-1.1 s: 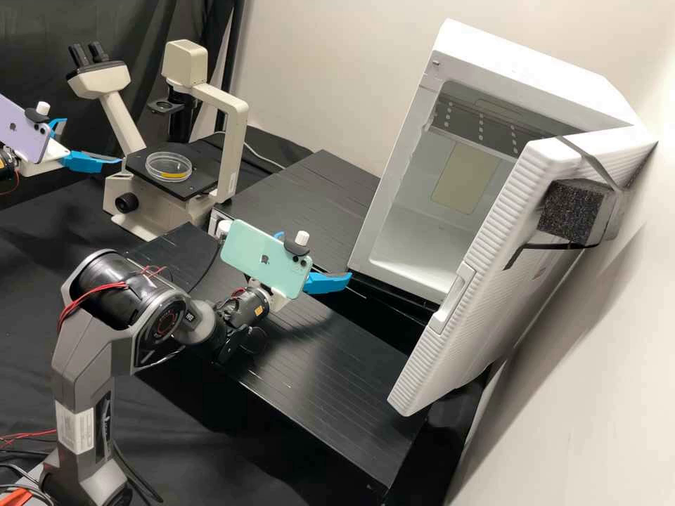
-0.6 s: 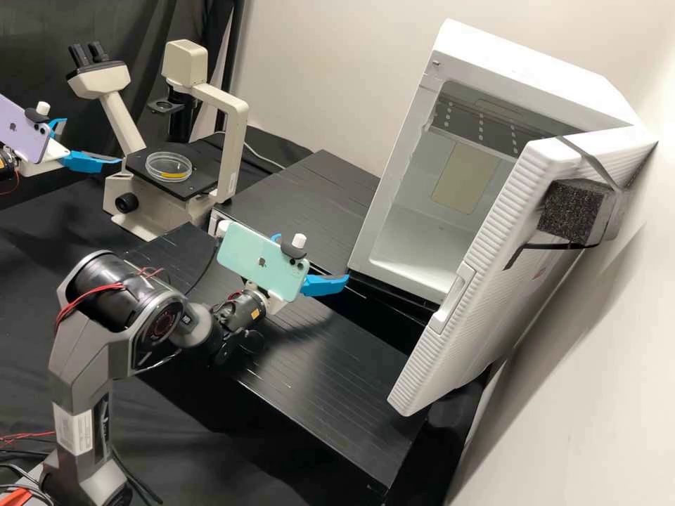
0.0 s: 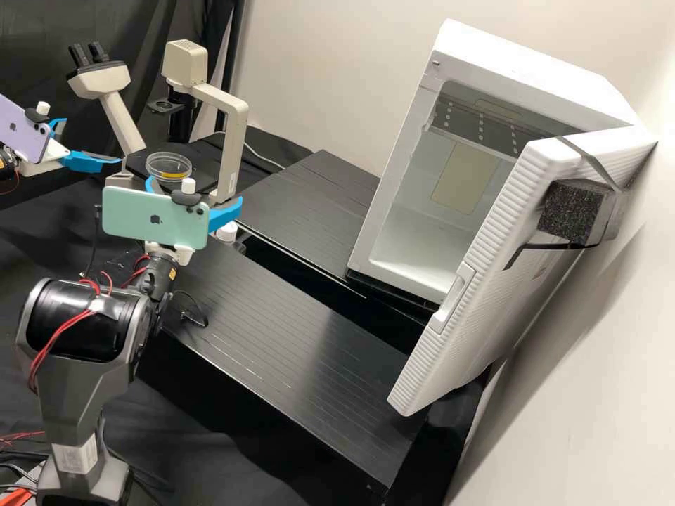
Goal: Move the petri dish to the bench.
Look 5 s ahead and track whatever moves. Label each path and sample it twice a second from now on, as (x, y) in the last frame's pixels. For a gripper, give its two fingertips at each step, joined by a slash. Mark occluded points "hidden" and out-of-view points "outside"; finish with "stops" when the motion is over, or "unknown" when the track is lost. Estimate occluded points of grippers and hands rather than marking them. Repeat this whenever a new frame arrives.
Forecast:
clear petri dish with yellow contents: (169, 167) (169, 167) (169, 167) (169, 167) (169, 167) (169, 167) (169, 167) (167, 165) (180, 176) (203, 196) (239, 237)
robot's right gripper: (243, 205)/(145, 182) (221, 168)/(124, 142) (206, 161)/(116, 142) (207, 166)/(122, 148) (208, 174)/(126, 152) (198, 172)/(134, 156) (198, 173)/(134, 158) (197, 174)/(133, 160) (198, 178)/(134, 164) (221, 185)/(152, 167) (270, 250)/(204, 224)

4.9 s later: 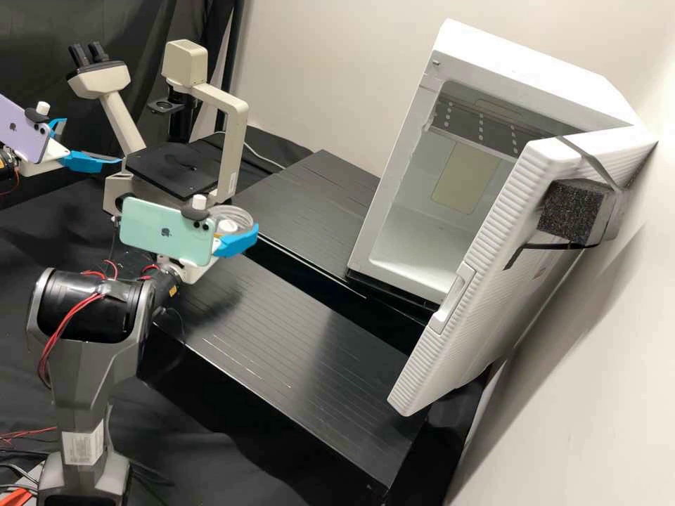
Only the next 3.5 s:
clear petri dish with yellow contents: (229, 222) (281, 296) (283, 301) (275, 298) (270, 295) stops
robot's right gripper: (260, 233)/(192, 209) (308, 305)/(247, 270) (312, 317)/(253, 276) (305, 313)/(244, 274) (299, 309)/(237, 271) (297, 312)/(235, 275) (302, 321)/(223, 273) (302, 306)/(221, 255)

